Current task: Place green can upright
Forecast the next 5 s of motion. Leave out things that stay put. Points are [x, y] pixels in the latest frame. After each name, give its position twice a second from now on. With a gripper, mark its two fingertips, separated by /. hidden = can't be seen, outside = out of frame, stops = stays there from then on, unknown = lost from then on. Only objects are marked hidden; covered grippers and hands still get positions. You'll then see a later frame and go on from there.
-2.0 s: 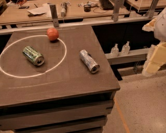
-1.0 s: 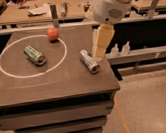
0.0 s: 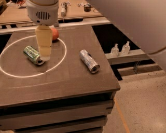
robot gripper: [45, 60]/[47, 22] [42, 58]/[46, 22] [35, 54]/[45, 23] [33, 55]/[49, 26] [32, 56]/[53, 29] [31, 57]/[54, 31] [27, 59]/[54, 35] [23, 61]/[53, 38] [21, 65]/[51, 42] [20, 70]/[49, 46] [22, 72]/[50, 48]

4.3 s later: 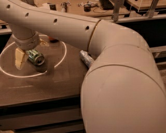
green can: [34, 56] [34, 56] [34, 56] [34, 55] [34, 54] [36, 49] [38, 44] [49, 42] [54, 42] [55, 41] [55, 38]
robot gripper: [19, 69]/[49, 45] [21, 71]/[50, 48] [23, 74]/[51, 50] [31, 69]/[50, 53] [35, 64]/[47, 54] [37, 59]/[49, 49] [39, 54]/[52, 44] [50, 53]/[63, 43] [54, 54]/[69, 43] [54, 52]/[69, 42] [52, 48]/[69, 40]

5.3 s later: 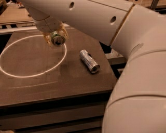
green can: [56, 36] [54, 35] [52, 33] [51, 31] [53, 31] [56, 32] [56, 34] [62, 40] [67, 43] [65, 42] [64, 42]
robot gripper: [50, 46]/[68, 39] [47, 44]/[66, 39] [43, 41]/[60, 39] [40, 38]/[57, 39] [42, 39]/[59, 40] [44, 40]/[62, 41] [42, 41]/[63, 43] [49, 47]/[67, 50] [54, 50]/[71, 54] [52, 50]/[70, 53] [51, 49]/[68, 52]

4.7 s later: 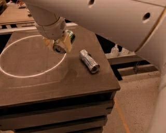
green can: [64, 42] [63, 41] [65, 39] [66, 37] [65, 36] [68, 35] [72, 35] [69, 34] [67, 36] [65, 40] [63, 43]
robot gripper: [51, 50]/[69, 52] [51, 49]/[68, 52] [52, 48]/[69, 50] [54, 46]/[70, 48] [53, 45]/[69, 47] [56, 43]/[72, 46] [60, 43]/[75, 45] [57, 42]/[73, 44] [56, 45]/[73, 45] [55, 49]/[74, 47] [54, 52]/[74, 49]

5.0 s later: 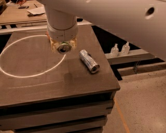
green can: [63, 43] [63, 43] [62, 42] [62, 43] [60, 44] [58, 46] [58, 48] [58, 51] [58, 51] [59, 52] [60, 55]
robot gripper: [54, 52]/[74, 49] [55, 52]/[75, 48] [55, 51]/[75, 47] [56, 51]/[75, 47] [56, 52]/[74, 48] [57, 55]/[73, 48] [59, 59]/[72, 49] [63, 63]/[71, 49] [64, 64]/[70, 49] [66, 64]/[70, 47] [70, 64]/[68, 47]

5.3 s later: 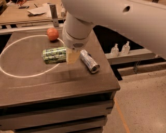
green can: [59, 55] [58, 56] [58, 56] [56, 58] [56, 60] [58, 62] [57, 62] [58, 63] [62, 63] [64, 64] [64, 66]
robot gripper: [70, 64]/[65, 47] [70, 64]/[62, 47] [70, 64]/[61, 47] [69, 63]/[58, 48] [69, 61]/[53, 50] [71, 61]/[54, 52] [71, 61]/[53, 52] [70, 59]/[51, 54] [71, 57]/[51, 57] [73, 57]/[53, 59] [72, 58]/[52, 62]

